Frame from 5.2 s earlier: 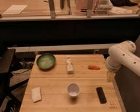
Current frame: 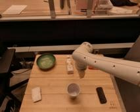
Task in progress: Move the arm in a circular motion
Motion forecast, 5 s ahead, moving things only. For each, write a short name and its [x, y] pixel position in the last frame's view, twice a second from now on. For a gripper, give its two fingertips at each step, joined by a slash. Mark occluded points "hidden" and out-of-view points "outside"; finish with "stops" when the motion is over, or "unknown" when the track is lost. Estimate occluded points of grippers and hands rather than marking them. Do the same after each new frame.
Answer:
robot's right gripper: [81, 78]/[77, 67] [80, 76]/[77, 67] [81, 71]/[81, 69] [82, 71]/[81, 70] [82, 72]/[82, 71] [81, 71]/[81, 70] [82, 71]/[81, 70] [82, 71]/[82, 70] [83, 71]/[83, 70] stops

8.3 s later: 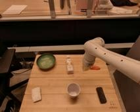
robot's right gripper: [83, 71]/[83, 70] [84, 71]/[83, 70] [83, 71]/[83, 70] [84, 70]/[83, 69] [86, 64]/[86, 63] [95, 63]/[95, 62] [93, 65]/[93, 64] [92, 66]/[92, 66] [90, 68]/[89, 67] [90, 68]/[90, 68] [89, 69]/[88, 68]

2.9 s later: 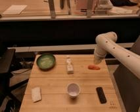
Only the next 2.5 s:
robot's right gripper: [95, 64]/[95, 63] [92, 66]/[91, 65] [90, 67]/[90, 67] [91, 68]/[90, 67] [89, 69]/[88, 68] [87, 69]/[87, 68]

